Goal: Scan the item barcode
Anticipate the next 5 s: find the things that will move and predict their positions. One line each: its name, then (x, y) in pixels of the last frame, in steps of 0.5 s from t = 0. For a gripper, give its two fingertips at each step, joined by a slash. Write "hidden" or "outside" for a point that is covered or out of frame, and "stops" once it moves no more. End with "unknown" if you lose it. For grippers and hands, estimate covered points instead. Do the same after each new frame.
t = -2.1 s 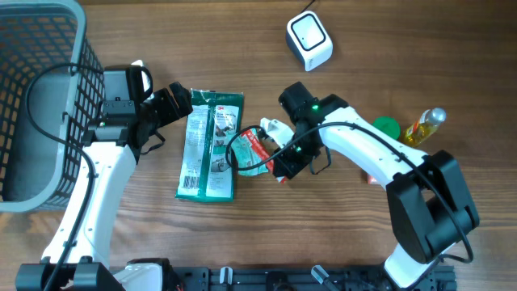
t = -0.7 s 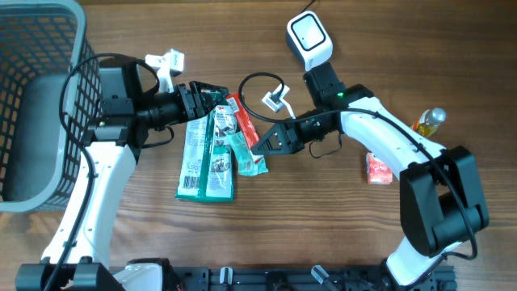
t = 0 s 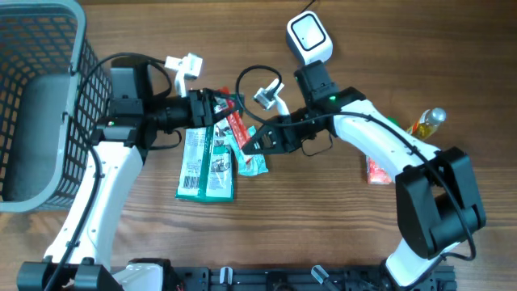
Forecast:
red stick packet: (237, 124) (233, 126) (230, 127) (228, 124) (228, 122) (227, 120) (227, 119) (226, 118) stops
robot's left gripper: (233, 104)/(240, 103) (238, 103)/(245, 101) (239, 105)/(245, 101) (239, 104)/(244, 101) (234, 100)/(241, 96) (224, 99)/(228, 96) (227, 98)/(227, 98) (219, 95)/(219, 95) stops
robot's right gripper: (245, 150)/(245, 150) (243, 152)/(243, 152) (240, 155)/(240, 155) (236, 147)/(236, 147) (235, 145)/(235, 145) (235, 145)/(235, 145) (235, 146)/(235, 144) (244, 133)/(242, 130) (234, 144)/(233, 142) (234, 142)/(232, 138) (238, 136)/(237, 134)

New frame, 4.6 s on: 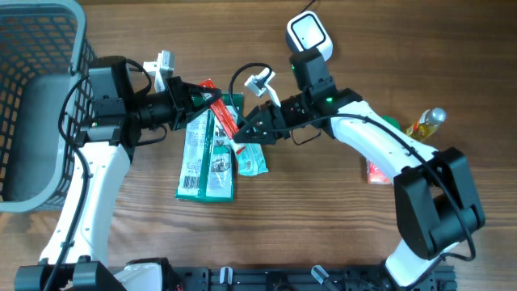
red stick packet: (223, 116) (223, 116) (223, 116) (224, 112) (247, 95) (279, 13) (288, 6) hidden hidden (368, 61) (351, 139)
robot's left gripper: (219, 95)/(219, 95) (219, 95)/(219, 95) (219, 95)/(219, 95) (208, 99)/(219, 84) (154, 119)/(180, 92) (146, 125)/(174, 98) stops
robot's right gripper: (235, 139)/(234, 134) (238, 136)/(237, 134) (235, 143)/(234, 141) (232, 138)/(232, 138) (251, 116)/(252, 116) (312, 41)/(312, 41) (338, 35)/(338, 35) (339, 50)/(339, 50) (341, 43)/(341, 43) (372, 100)/(372, 100) (348, 153)/(352, 153)

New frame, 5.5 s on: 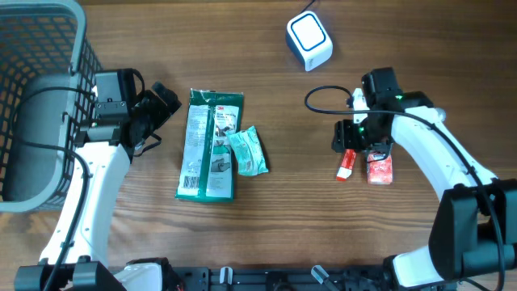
small teal packet: (248, 151) (248, 151) (248, 151) (262, 146) (283, 137) stops
robot's left gripper: (146, 125)/(174, 98) (146, 125)/(174, 98) (146, 125)/(174, 98) (146, 125)/(174, 98) (146, 125)/(174, 98) (160, 104)/(175, 89) (256, 131)/(256, 131) (269, 150)/(276, 149) (271, 155)/(272, 155) (265, 156)/(265, 156) (264, 105)/(264, 105)
robot's right gripper: (333, 146)/(357, 147) (280, 143)/(303, 138) (240, 149)/(261, 140) (261, 147)/(282, 144) (288, 125)/(298, 125) (303, 122)/(313, 124) (300, 119)/(307, 120) (292, 132)/(302, 135) (287, 147)/(289, 147) (290, 148)/(291, 148) (286, 135)/(301, 141)

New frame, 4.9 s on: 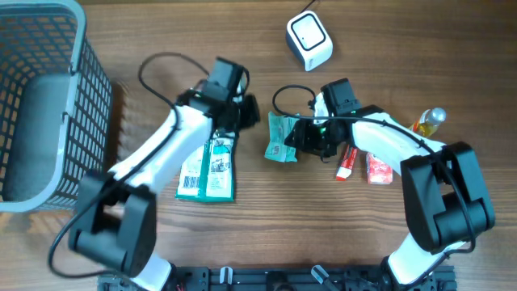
robot's left gripper: (257, 116)/(257, 116) (281, 129)/(281, 129) (278, 135)/(278, 135) (260, 133)/(260, 133) (278, 135)/(278, 135) (278, 157)/(278, 157) (265, 150)/(265, 150) (266, 149)/(267, 149) (263, 154)/(264, 154) stops
robot's right gripper: (286, 143)/(302, 148) (297, 128)/(297, 128) (286, 146)/(286, 146) (289, 142)/(289, 142) (294, 112)/(295, 112) (294, 126)/(294, 126) (301, 107)/(312, 109) (300, 118)/(318, 121) (293, 127)/(309, 130) (287, 129)/(298, 132) (288, 129)/(290, 129)

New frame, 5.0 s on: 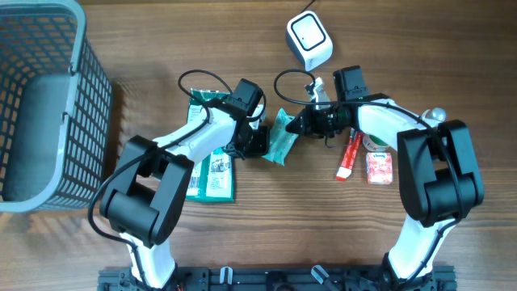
small teal packet: (281, 137) (279, 129) (278, 129) (279, 125) (286, 105) (312, 58) hidden hidden hidden (291, 148) (303, 160)
robot's left gripper: (263, 153)/(263, 153) (177, 101)/(197, 95) (157, 106)/(193, 92) stops
robot's right gripper: (288, 129)/(290, 129) (289, 120)/(291, 120) (289, 120)/(290, 120) (289, 120)/(290, 120) (287, 122)/(288, 122) (322, 42)/(325, 42) outside (299, 25)/(301, 23) (294, 29)/(295, 28) (293, 120)/(295, 119) (301, 158)/(303, 158)

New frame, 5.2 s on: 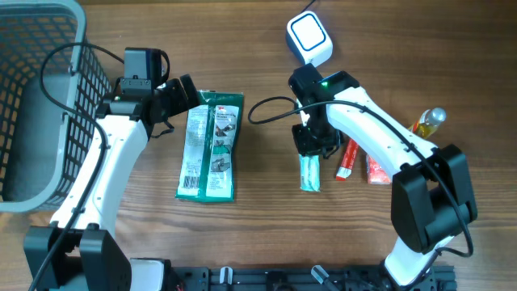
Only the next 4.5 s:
red stick packet: (350, 153) (350, 153) (350, 153) (350, 153) (350, 153) (350, 153) (350, 153) (355, 154) (364, 156) hidden
small teal packet: (309, 166) (314, 167) (318, 168) (318, 168) (319, 168) (320, 168) (321, 168) (332, 171) (348, 172) (348, 172)
robot's right gripper: (310, 154)/(312, 153) (298, 151)/(335, 144) (276, 116)/(313, 114) (279, 139)/(280, 139) (281, 151)/(281, 151) (285, 155)/(285, 155) (290, 160)/(290, 160) (320, 172)/(320, 172) (260, 155)/(288, 159) (249, 151)/(280, 158)

